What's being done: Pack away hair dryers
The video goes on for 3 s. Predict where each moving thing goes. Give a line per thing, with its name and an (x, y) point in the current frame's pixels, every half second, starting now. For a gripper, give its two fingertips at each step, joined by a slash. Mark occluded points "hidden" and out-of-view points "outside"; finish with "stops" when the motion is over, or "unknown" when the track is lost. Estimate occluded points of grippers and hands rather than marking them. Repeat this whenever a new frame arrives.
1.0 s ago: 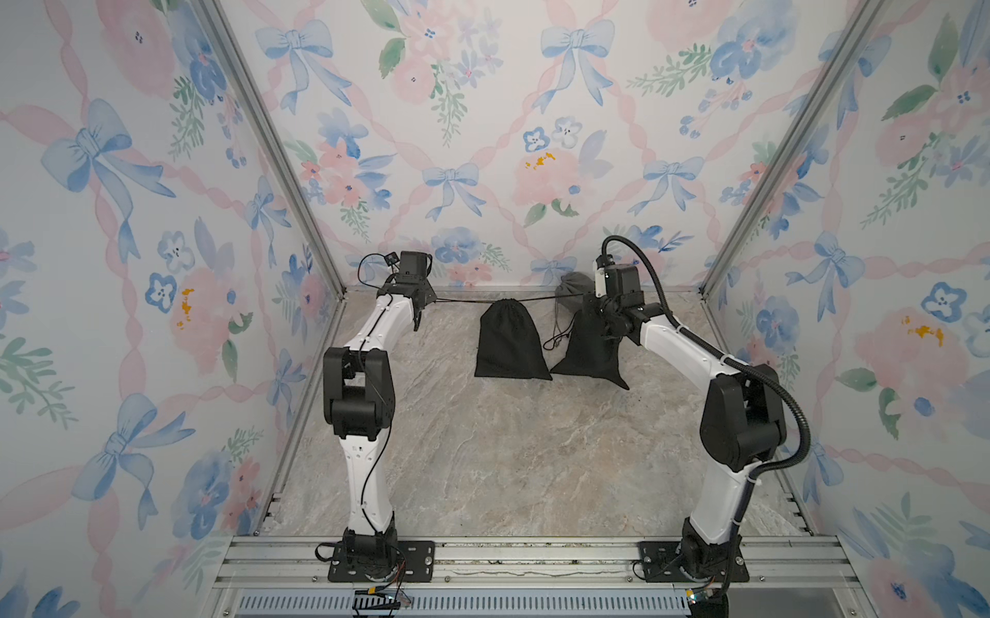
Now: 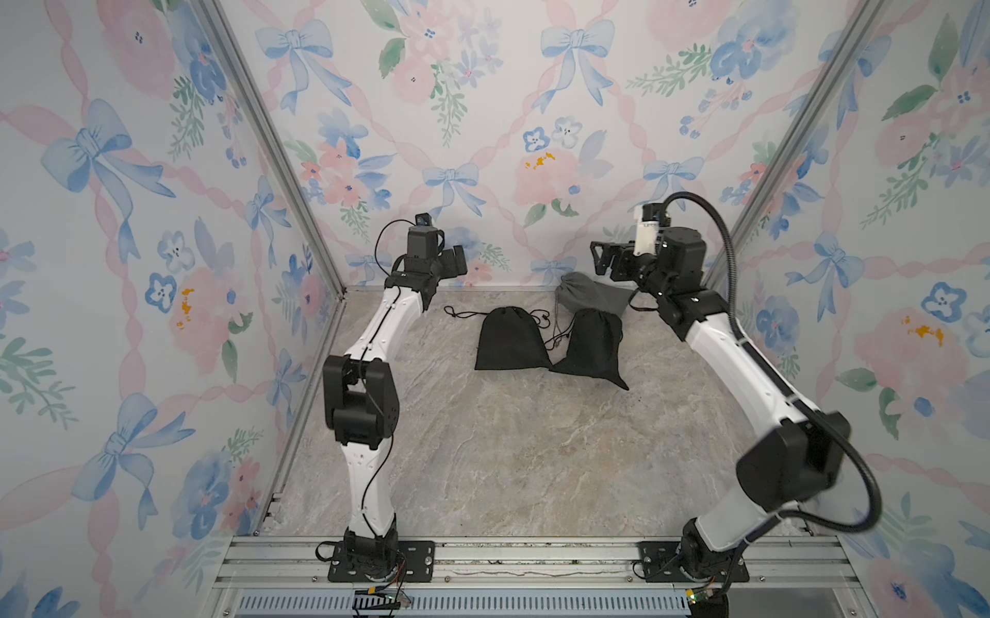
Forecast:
robot's left gripper: (426, 260)/(461, 254) (393, 332)/(437, 332) (374, 378)/(414, 372) (384, 379)/(423, 375) stops
robot's right gripper: (593, 245)/(628, 244) (646, 355)/(693, 349) (651, 401)/(693, 401) (638, 398)/(676, 398) (641, 384)/(678, 385) stops

